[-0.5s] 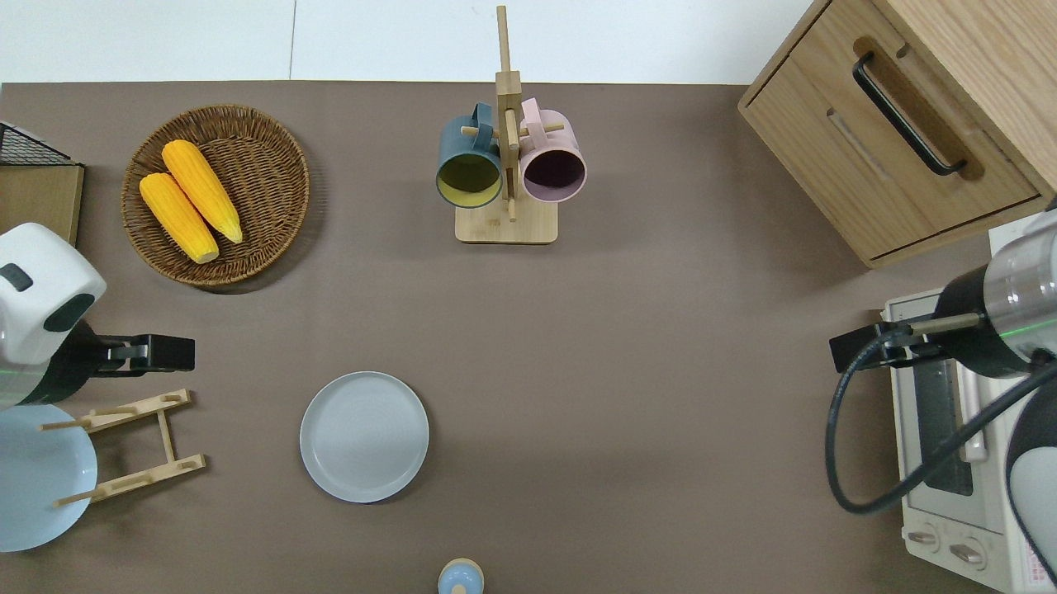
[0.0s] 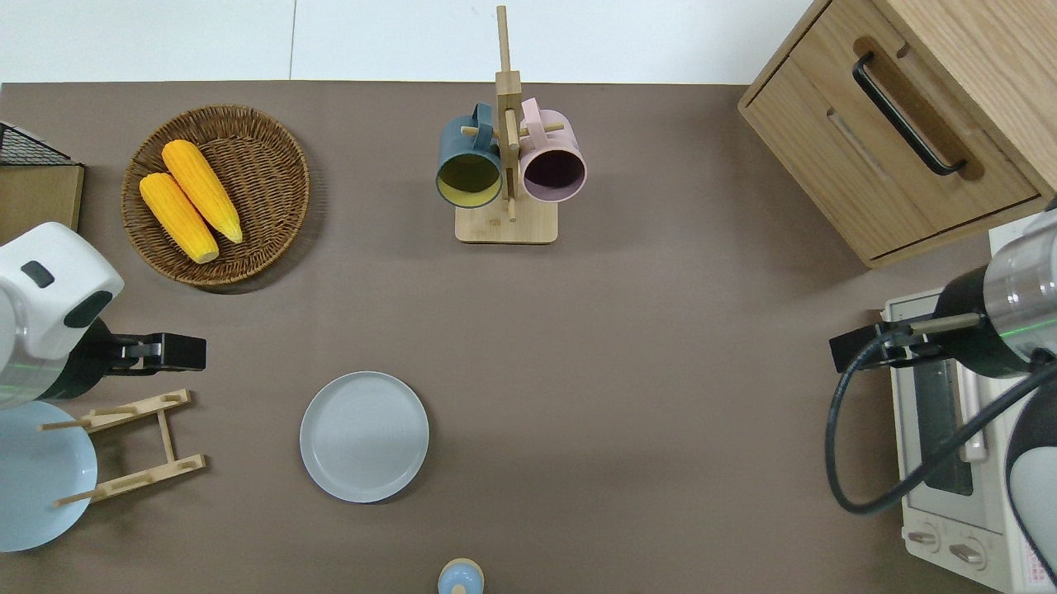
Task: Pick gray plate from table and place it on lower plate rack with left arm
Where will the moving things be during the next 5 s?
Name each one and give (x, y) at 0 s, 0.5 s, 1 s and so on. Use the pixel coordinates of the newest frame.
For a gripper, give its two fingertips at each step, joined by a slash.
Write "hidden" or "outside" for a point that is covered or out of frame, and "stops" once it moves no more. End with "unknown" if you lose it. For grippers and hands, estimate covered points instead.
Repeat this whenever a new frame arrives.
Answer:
gray plate: (363, 436) (363, 436) (363, 436) (363, 435) (363, 433) (314, 399) (165, 429) (96, 451) (100, 449) (109, 446) (117, 444)
left gripper: (205, 343)/(205, 365) (249, 372)/(247, 387) (294, 401)/(289, 410) (335, 427)/(328, 430) (326, 421)/(323, 426) (263, 386)/(258, 394) (132, 399)/(127, 408) (92, 393)/(89, 401) (139, 384)/(134, 397) (192, 374)/(185, 392) (237, 364)/(229, 385)

